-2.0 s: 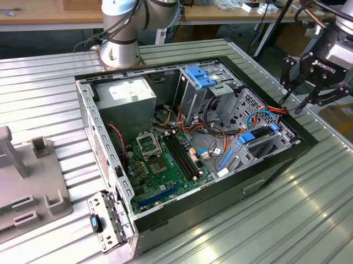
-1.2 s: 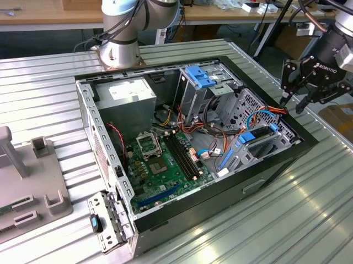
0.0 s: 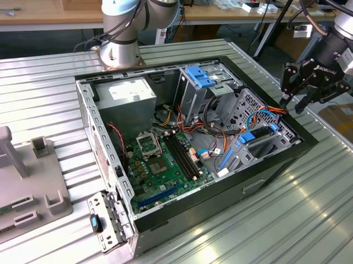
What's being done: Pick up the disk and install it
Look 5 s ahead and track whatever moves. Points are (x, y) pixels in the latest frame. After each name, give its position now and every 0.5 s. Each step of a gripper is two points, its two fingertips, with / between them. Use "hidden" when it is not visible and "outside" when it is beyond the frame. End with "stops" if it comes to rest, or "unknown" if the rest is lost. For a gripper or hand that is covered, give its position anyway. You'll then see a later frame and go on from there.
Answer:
gripper: (283, 104)/(297, 108) (282, 106)/(296, 110) (282, 107)/(296, 111) (283, 108)/(297, 112) (284, 110)/(298, 114) (284, 110)/(298, 114) (283, 109)/(297, 113) (286, 110)/(294, 113) stops

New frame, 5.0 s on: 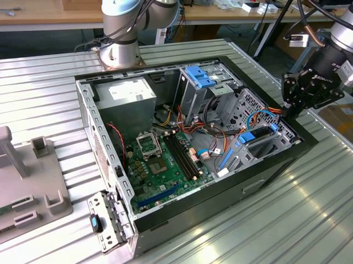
black SATA power connector: (286, 113) (286, 112) (287, 112) (287, 112) (288, 110) (290, 107) (286, 109) (281, 111) (277, 112) (275, 112) (274, 113)
gripper: (284, 111)/(292, 113) (286, 112)/(291, 113) (287, 112)/(289, 113) (287, 112)/(289, 113) (289, 109)/(292, 109) (291, 107)/(293, 107) (287, 108)/(290, 109) (280, 110)/(283, 111) (276, 112)/(279, 112) stops

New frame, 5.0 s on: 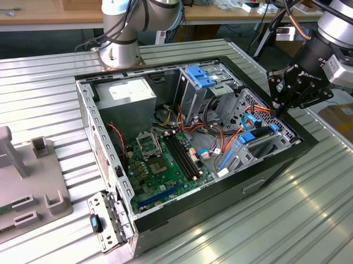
gripper: (274, 112)/(277, 113) (274, 113)/(277, 113) (274, 113)/(277, 113) (273, 113)/(275, 114) (272, 113)/(275, 114) (273, 114)/(275, 115) (272, 115)/(275, 116) (272, 116)/(275, 117) stops

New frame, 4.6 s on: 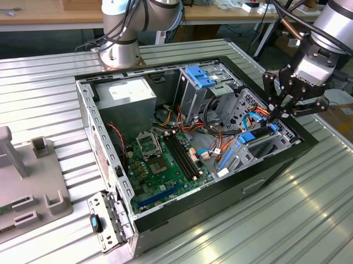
black SATA power connector: (271, 117) (270, 118) (270, 118) (269, 118) (268, 116) (267, 116) (266, 118) (266, 119) (265, 120) stops
gripper: (271, 117)/(274, 118) (270, 117)/(273, 119) (270, 118)/(272, 119) (269, 117)/(271, 119) (267, 115)/(270, 117) (267, 117)/(269, 119) (267, 118)/(269, 120) (265, 120)/(268, 122) stops

